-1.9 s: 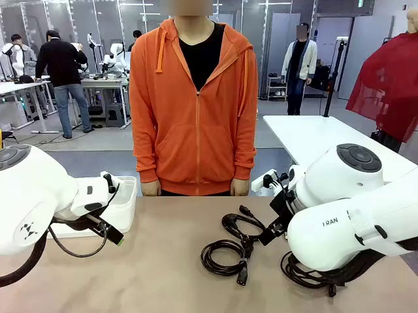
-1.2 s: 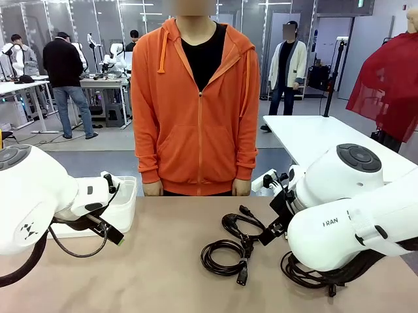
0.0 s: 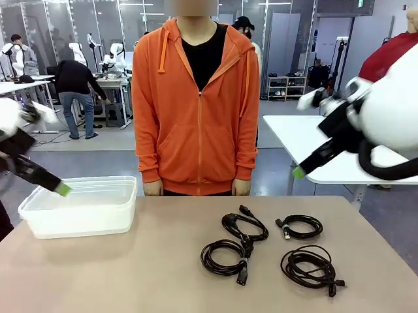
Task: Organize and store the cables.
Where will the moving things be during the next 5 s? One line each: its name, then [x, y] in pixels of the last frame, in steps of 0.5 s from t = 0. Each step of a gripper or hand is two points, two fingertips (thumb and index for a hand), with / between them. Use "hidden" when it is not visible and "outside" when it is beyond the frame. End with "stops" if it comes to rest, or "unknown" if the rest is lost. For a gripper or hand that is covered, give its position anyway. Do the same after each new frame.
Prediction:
black power cord: [245, 225] [245, 225] [245, 225] [245, 225] [245, 225] [245, 225] [245, 225] [247, 223] [246, 210] [239, 176] [238, 143]
hand on the left: [162, 194]/[158, 198] [162, 194]/[158, 198] [162, 194]/[158, 198] [162, 194]/[158, 198] [163, 194]/[158, 198] [163, 194]/[159, 198] [162, 194]/[158, 198] [161, 192]/[158, 196] [165, 190]/[162, 195] [187, 185]/[187, 192] [225, 168]/[227, 183]
hand on the right: [233, 194]/[237, 198] [233, 194]/[237, 198] [233, 194]/[237, 198] [233, 194]/[237, 198] [233, 194]/[237, 198] [233, 194]/[238, 198] [240, 187]/[245, 192] [244, 201]/[250, 206] [243, 196]/[247, 204] [243, 148]/[241, 159] [251, 104]/[245, 112]
robot's left gripper: [64, 192]/[43, 178] outside outside outside outside outside stops
robot's right gripper: [318, 160]/[298, 173] [381, 146]/[367, 157] [406, 149]/[391, 158] [414, 149]/[401, 159] [416, 151]/[403, 162] outside stops

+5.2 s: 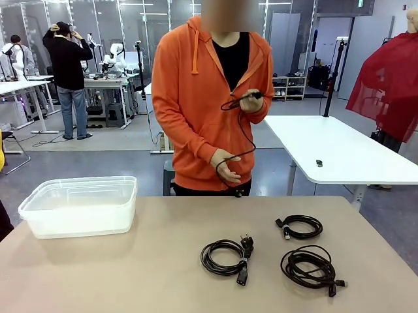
black power cord: [239, 136] [242, 119] [263, 121] [270, 124] [276, 127] [276, 129] [277, 129] [279, 125] [281, 122] [282, 120] [282, 119]
hand on the left: [240, 158]/[240, 177] [222, 125]/[239, 129] [247, 113]/[248, 119] [268, 112]/[271, 118] [285, 112]/[288, 117] [285, 112]/[288, 118] [288, 111]/[291, 117] [289, 113]/[290, 118] [289, 115]/[290, 119] [287, 113]/[288, 116] [282, 107]/[284, 112]
hand on the right: [252, 93]/[245, 101] [269, 88]/[274, 99] [281, 106]/[280, 112] [286, 106]/[284, 111] [291, 105]/[289, 112] [294, 106]/[295, 115] [291, 103]/[291, 113] [294, 99]/[292, 108] [296, 95]/[292, 104] [297, 94]/[296, 102] [295, 94]/[301, 101]
robot's left gripper: outside outside [30, 158]/[0, 150] [111, 194]/[83, 181] [144, 212]/[115, 196] [145, 213]/[114, 198] [163, 221]/[133, 207] [214, 232]/[184, 221] [242, 241]/[210, 232] [245, 241]/[213, 231] [245, 239]/[214, 227]

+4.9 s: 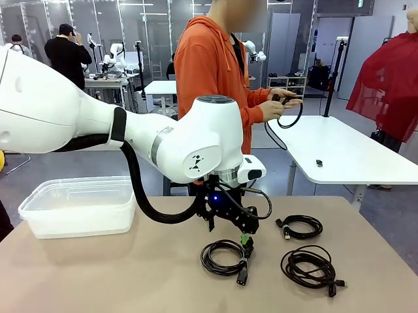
black power cord: [282, 119] [281, 118] [280, 118] [279, 120] [278, 122] [277, 123] [279, 122] [289, 117] [286, 115] [281, 107] [273, 113]
hand on the left: [282, 105]/[284, 110] [280, 114]/[283, 121] [278, 122]/[281, 132] [281, 121]/[284, 130] [285, 117]/[289, 125] [289, 113]/[293, 119] [287, 112]/[289, 117] [283, 115]/[286, 120] [292, 134]/[291, 142] [295, 110]/[298, 117] [280, 114]/[282, 117]
hand on the right: [295, 95]/[302, 101] [295, 92]/[299, 99] [295, 90]/[296, 96] [292, 94]/[293, 101] [287, 100]/[289, 107] [282, 106]/[286, 114] [283, 106]/[286, 114] [297, 104]/[295, 113] [293, 95]/[292, 100] [285, 98]/[282, 104] [279, 106]/[277, 112]
robot's left gripper: [245, 240]/[214, 229] [244, 239]/[215, 225] [253, 245]/[223, 233] [256, 251]/[225, 243] [258, 254]/[227, 247] [259, 259]/[228, 253] [259, 261]/[228, 255] [255, 261]/[227, 255] [253, 265]/[233, 261] [246, 263]/[242, 262] [247, 261]/[241, 260]

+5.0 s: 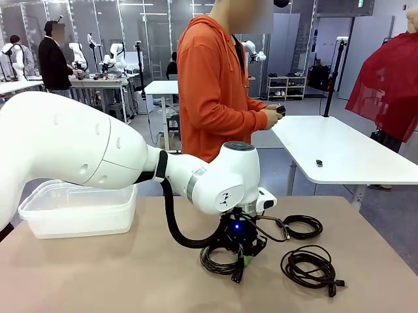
black power cord with grey strap: [225, 257] [216, 220] [208, 197] [206, 194] [202, 190] [167, 172] [112, 169] [63, 168] [47, 172] [43, 176] [44, 179]
black power cord: [273, 113] [267, 118] [265, 118] [267, 118] [268, 122] [270, 123] [273, 120] [273, 121] [271, 121] [272, 120] [275, 118]
hand on the left: [280, 114]/[282, 117] [273, 116]/[274, 121] [271, 116]/[272, 121] [272, 116]/[275, 121] [273, 122]/[277, 128] [276, 122]/[280, 129] [280, 118]/[283, 125] [278, 117]/[281, 124] [276, 119]/[279, 125] [277, 119]/[280, 124] [279, 117]/[282, 122]
hand on the right: [279, 106]/[277, 112] [270, 110]/[271, 115] [274, 111]/[278, 116] [277, 112]/[281, 120] [272, 113]/[275, 120] [272, 116]/[276, 120] [271, 113]/[276, 118] [272, 110]/[275, 115] [271, 112]/[275, 117] [272, 112]/[276, 116] [275, 111]/[278, 115]
robot's left gripper: [247, 261]/[241, 260] [244, 232]/[238, 230] [231, 199]/[224, 196] [230, 199]/[224, 196] [230, 198]/[223, 196] [191, 176]/[185, 173] [122, 176]/[118, 173] [78, 172]/[73, 169] [60, 169]/[55, 169] [64, 176]/[58, 176] [66, 177]/[59, 176]

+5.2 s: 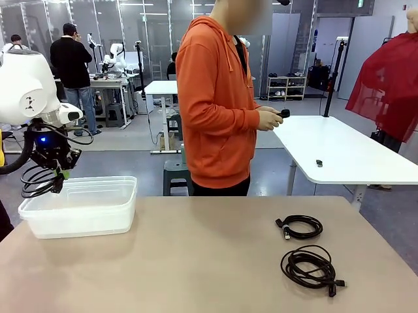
black power cord with grey strap: [44, 181] [52, 191] [63, 202] [66, 211] [67, 215] stops
black power cord: [276, 117] [270, 119] [276, 115] [276, 119] [274, 118] [270, 116] [265, 115] [259, 110] [254, 113] [252, 116] [257, 113]
hand on the left: [280, 117]/[283, 121] [273, 117]/[275, 122] [280, 115]/[281, 119] [278, 118]/[281, 122] [279, 116]/[281, 121] [279, 111]/[281, 116] [278, 106]/[279, 112] [272, 96]/[274, 101] [267, 97]/[269, 103] [267, 101]/[270, 105] [272, 104]/[275, 108]
hand on the right: [276, 110]/[280, 114] [270, 110]/[273, 115] [271, 110]/[276, 114] [271, 111]/[275, 116] [271, 109]/[276, 115] [271, 106]/[276, 111] [273, 102]/[276, 108] [271, 92]/[276, 100] [264, 94]/[270, 101] [261, 98]/[269, 103] [260, 101]/[269, 104]
robot's left gripper: [66, 177]/[59, 177] [72, 187]/[66, 187] [79, 197]/[73, 197] [81, 208]/[75, 208] [86, 207]/[71, 208] [91, 203]/[66, 204] [92, 204]/[64, 205] [92, 203]/[64, 205] [92, 204]/[64, 205] [85, 181]/[59, 181] [70, 160]/[47, 157]

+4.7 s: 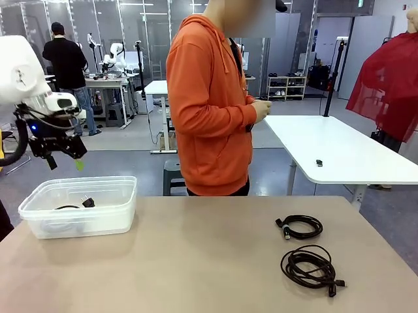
black power cord: [251, 117] [261, 111] [274, 107] [282, 106] [287, 116] [287, 119] [283, 123] [276, 127] [278, 127] [289, 124] [293, 123]
small dark cable tie: [319, 162] [319, 162] [319, 162] [314, 159] hidden hidden hidden hidden hidden [289, 115] [295, 113]
hand on the left: [268, 102]/[271, 106] [275, 105]/[278, 109] [310, 119]/[312, 128] [314, 156]/[319, 157] [305, 119]/[307, 125] [291, 117]/[294, 123] [283, 118]/[285, 124] [284, 112]/[287, 116] [284, 112]/[287, 118] [289, 113]/[291, 121] [293, 110]/[296, 117]
hand on the right: [260, 100]/[269, 103] [260, 101]/[268, 104] [278, 99]/[282, 104] [283, 95]/[288, 100] [291, 103]/[297, 108] [288, 110]/[294, 115] [285, 110]/[290, 115] [277, 105]/[283, 111] [281, 106]/[285, 112] [290, 110]/[295, 113] [293, 108]/[298, 111]
robot's left gripper: [80, 169]/[56, 168] [62, 152]/[40, 147] [43, 139]/[21, 131] [30, 153]/[14, 142] [35, 157]/[22, 145] [46, 156]/[33, 144] stops

